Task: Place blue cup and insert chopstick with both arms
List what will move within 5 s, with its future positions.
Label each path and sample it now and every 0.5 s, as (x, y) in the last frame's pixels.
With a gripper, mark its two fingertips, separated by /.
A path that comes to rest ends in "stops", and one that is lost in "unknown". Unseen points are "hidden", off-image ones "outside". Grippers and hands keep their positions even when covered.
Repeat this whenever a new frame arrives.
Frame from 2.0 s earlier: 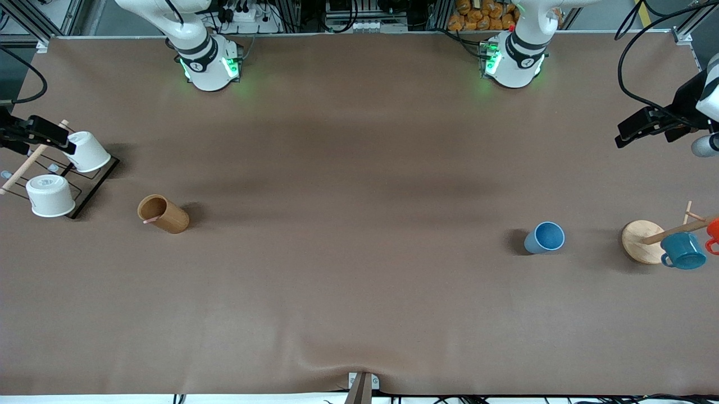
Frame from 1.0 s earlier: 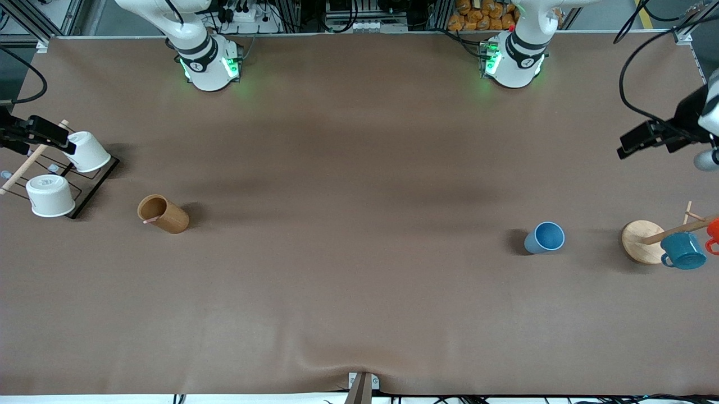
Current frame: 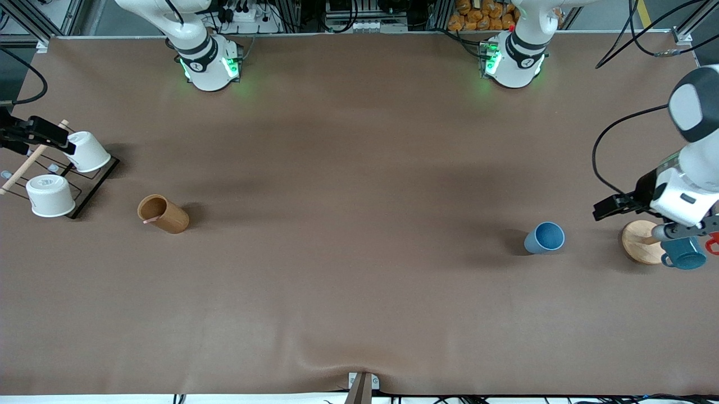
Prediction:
blue cup: (545, 238) (545, 238) (545, 238) (545, 238) (541, 238) (501, 233) (461, 229) (426, 226) hidden hidden hidden
robot's left gripper: (598, 217)/(635, 210) (573, 228)/(606, 222) (558, 237)/(589, 232) (550, 239)/(579, 234) (554, 238)/(564, 236) (548, 243)/(550, 242) (483, 236)/(485, 237) (431, 226)/(433, 227) (387, 204)/(389, 204) (373, 190)/(375, 190) (371, 188)/(384, 188)
robot's right gripper: (29, 151)/(73, 151) (29, 151)/(73, 151) (30, 155)/(74, 154) (46, 181)/(88, 181) (80, 205)/(120, 203) (90, 225)/(131, 214) (101, 232)/(138, 221) (113, 235)/(148, 222) (128, 237)/(160, 223) (132, 230)/(158, 219) (138, 228)/(154, 221)

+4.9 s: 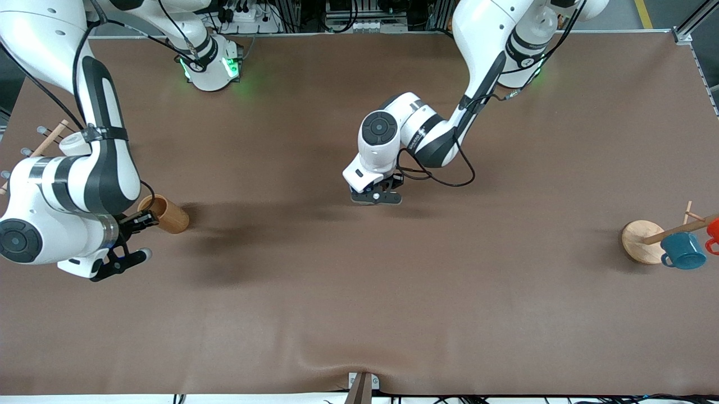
pink chopstick: (158, 218) (158, 218) (158, 217) (155, 212) (144, 203) (133, 207) (155, 213) (192, 220) (228, 227) (283, 211) (345, 185)
robot's left gripper: (373, 188)/(382, 188) (368, 189)/(399, 189) (429, 194)/(467, 187) (534, 205)/(571, 187) (609, 190)/(651, 175) (613, 183)/(655, 169) (642, 169)/(688, 157) (663, 147)/(711, 137) (661, 135)/(709, 128) (650, 137)/(698, 131) (646, 138)/(693, 133)
robot's right gripper: (137, 228)/(155, 221) (138, 226)/(152, 219) (143, 222)/(147, 220) (141, 219)/(144, 218) (123, 208)/(126, 207) (112, 210)/(116, 209) (115, 214)/(119, 212) (150, 222)/(153, 220) (202, 228)/(206, 225) (270, 205)/(274, 202) (336, 173)/(340, 171)

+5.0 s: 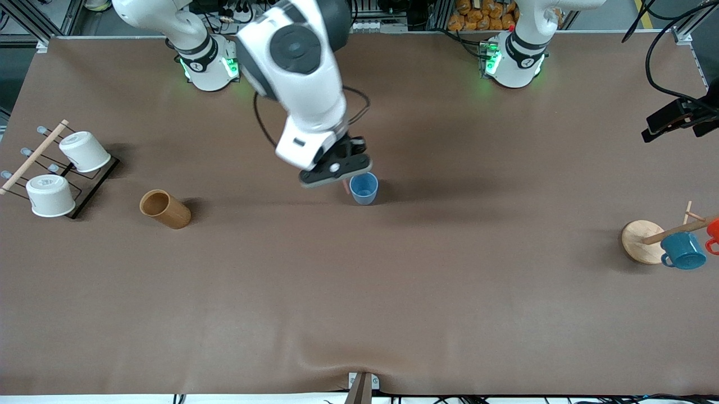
pink chopstick: (346, 184) (358, 176) (363, 179) (366, 181) (366, 180) (365, 179) (373, 178) (376, 187) stops
robot's left gripper: (646, 138)/(693, 133) (644, 139)/(692, 134) (636, 138)/(684, 135) (634, 138)/(683, 135) (632, 141)/(680, 137) (633, 141)/(681, 138) (635, 142)/(683, 138) (641, 142)/(689, 137) (646, 142)/(694, 137) stops
robot's right gripper: (337, 172)/(340, 171) (352, 161)/(356, 160) (360, 162)/(364, 162) (367, 171)/(371, 170) (366, 169)/(370, 168) (366, 167)/(370, 166) (362, 167)/(376, 165) (351, 169)/(384, 163) (330, 175)/(365, 169) (270, 198)/(310, 187) (166, 200)/(211, 191)

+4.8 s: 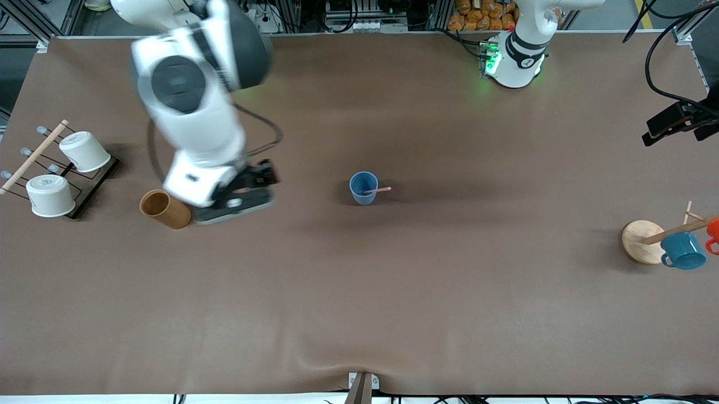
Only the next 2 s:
robot's left gripper: (647, 142)/(694, 137) (647, 142)/(695, 136) (650, 141)/(698, 136) (648, 139)/(697, 134) (626, 138)/(675, 136)
robot's right gripper: (221, 203)/(263, 191) (122, 194)/(166, 190) (83, 180)/(126, 180) (50, 167)/(96, 162) (15, 144)/(63, 142)

